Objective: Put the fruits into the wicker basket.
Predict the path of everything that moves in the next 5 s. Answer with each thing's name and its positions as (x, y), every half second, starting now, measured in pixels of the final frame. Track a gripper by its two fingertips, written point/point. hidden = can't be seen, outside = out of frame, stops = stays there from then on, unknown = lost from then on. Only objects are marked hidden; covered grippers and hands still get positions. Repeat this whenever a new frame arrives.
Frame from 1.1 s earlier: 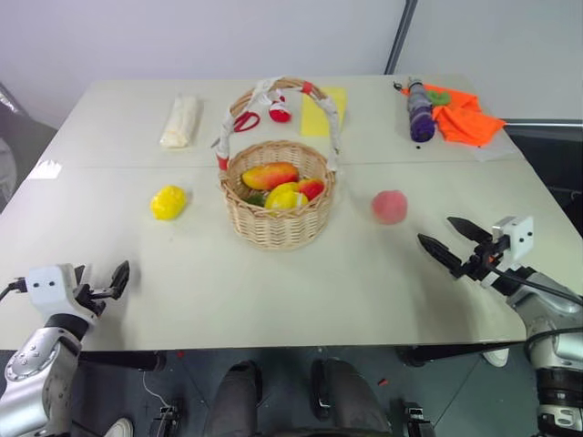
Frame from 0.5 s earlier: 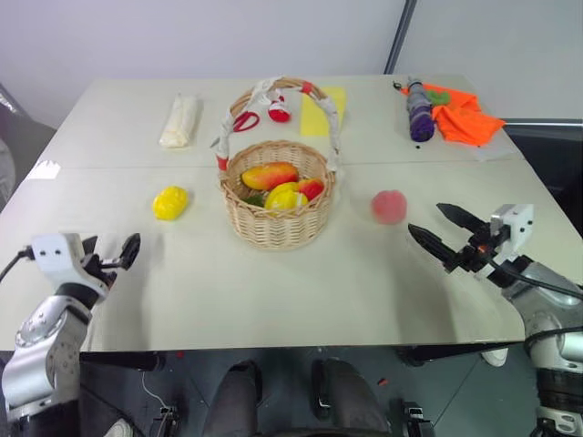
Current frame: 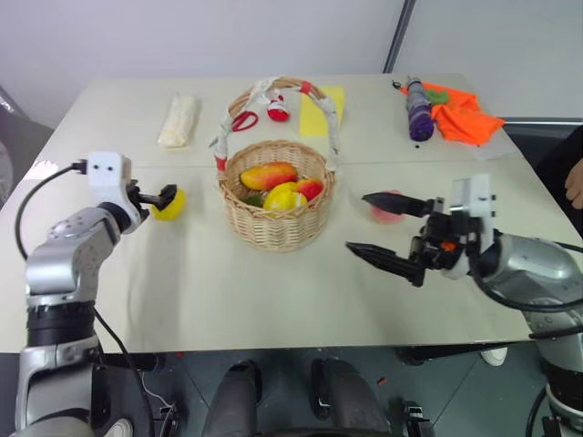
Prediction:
yellow lemon: (169, 203) (199, 192) (236, 179) (270, 163) (253, 193) (252, 194) (250, 194) (254, 192) hidden hidden hidden
pink peach: (389, 207) (392, 208) (396, 209) (394, 208) (391, 206) (388, 204) (354, 172) (266, 172) (253, 195) (277, 191) (362, 168)
wicker basket: (278, 180) (281, 180) (285, 180) (283, 180) (280, 180) (277, 180) (275, 179) (279, 178) (273, 178) (300, 173) (381, 158)
left gripper: (137, 180)/(175, 186) (180, 177)/(214, 186) (220, 166)/(253, 183) (262, 151)/(293, 173) (271, 179)/(297, 212) (276, 192)/(301, 229) (217, 199)/(242, 229) (208, 193)/(234, 223) (212, 193)/(239, 223) (222, 187)/(249, 217) (251, 185)/(278, 216)
right gripper: (345, 243)/(362, 198) (336, 240)/(353, 195) (345, 229)/(364, 188) (353, 218)/(376, 185) (369, 204)/(397, 188) (373, 212)/(398, 198) (337, 189)/(362, 165) (263, 185)/(291, 159) (307, 178)/(334, 151) (343, 143)/(367, 137) (432, 135)/(453, 135)

